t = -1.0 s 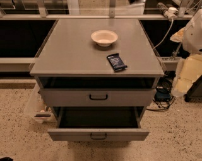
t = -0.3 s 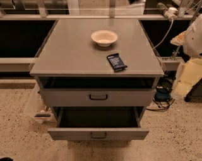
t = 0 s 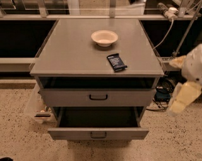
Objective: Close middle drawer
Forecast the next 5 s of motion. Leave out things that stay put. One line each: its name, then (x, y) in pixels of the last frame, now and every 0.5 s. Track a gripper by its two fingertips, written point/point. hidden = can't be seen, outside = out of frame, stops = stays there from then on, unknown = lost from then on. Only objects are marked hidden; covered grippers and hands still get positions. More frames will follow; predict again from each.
robot gripper: (171, 115)/(170, 63) (155, 135)/(156, 96) (149, 145)/(151, 114) (149, 150)/(150, 123) (148, 154)/(150, 132) (143, 149)/(145, 138) (138, 152)/(140, 144) (135, 155)/(136, 150) (137, 154)/(135, 151) (135, 152)/(134, 149) (134, 149)/(132, 146)

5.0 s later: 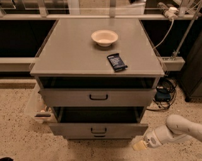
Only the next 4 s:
gray drawer with black handle: (99, 121) (99, 121) (99, 120) (99, 120) (99, 118) (99, 117) stops
robot gripper: (134, 149)/(132, 146) (134, 147)/(132, 143) (132, 143)/(130, 139) (129, 138)/(128, 134) (126, 131)/(125, 127) (125, 125)/(124, 121) (126, 124)/(124, 121) (127, 126)/(126, 122) (140, 136)/(139, 133)

